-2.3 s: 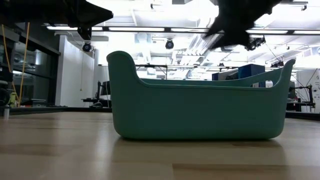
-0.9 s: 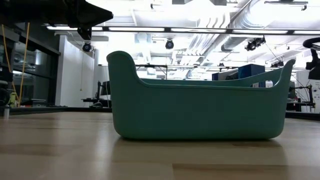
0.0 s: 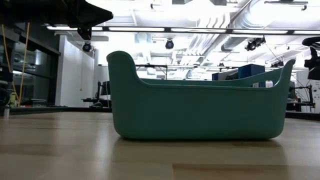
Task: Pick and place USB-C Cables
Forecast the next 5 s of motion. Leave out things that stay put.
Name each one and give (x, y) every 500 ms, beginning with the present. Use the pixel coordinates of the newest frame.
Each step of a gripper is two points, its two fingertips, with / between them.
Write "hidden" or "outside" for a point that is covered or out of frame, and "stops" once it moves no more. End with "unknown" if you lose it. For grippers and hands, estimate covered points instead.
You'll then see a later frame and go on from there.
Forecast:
coiled black USB-C cable with red strap: hidden hidden (264, 77) (204, 48) (178, 13) (178, 17) (178, 19) (180, 13) (185, 7) (193, 17) (191, 34)
robot's right gripper: outside outside (247, 75)/(248, 76) (177, 34)/(177, 35) (170, 0)/(170, 1) (170, 4)/(170, 5) (170, 7)/(170, 8) outside/(167, 1) outside (175, 9)/(175, 11) (170, 46)/(170, 47)

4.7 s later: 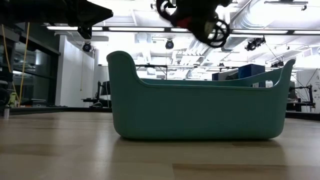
coiled black USB-C cable with red strap: (193, 22) (190, 42) (206, 69) (211, 95) (209, 100) stops
robot's right gripper: (174, 21)/(174, 23) (169, 49)/(169, 50) (183, 73)/(183, 74) (194, 108)/(194, 109) (192, 109)/(192, 111) (189, 108)/(189, 110) (189, 108)/(189, 110) (189, 105)/(189, 112) (194, 55)/(188, 68) (224, 52)/(219, 61) (193, 25)/(193, 34)

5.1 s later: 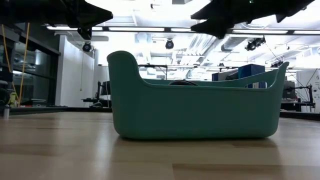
robot's left gripper: (112, 14)/(112, 14) (110, 15)/(110, 15) (96, 10)/(96, 10) (81, 26)/(81, 26) (80, 34)/(80, 34) (76, 35)/(76, 35) (71, 30)/(71, 30) stops
robot's right gripper: (191, 18)/(191, 29) (194, 15)/(193, 27) (195, 22)/(195, 32) (195, 22)/(195, 32) (195, 23)/(195, 34) (196, 26)/(196, 36) (196, 25)/(196, 36) (196, 25)/(196, 36) (196, 29)/(196, 34) (212, 25)/(212, 25) (226, 24)/(226, 24)

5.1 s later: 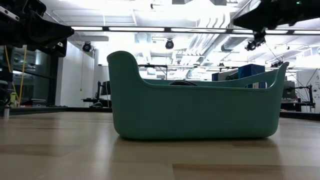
robot's right gripper: (232, 23)/(232, 23) (245, 28)/(245, 28) (245, 48)/(245, 48) (250, 59)/(250, 59) stops

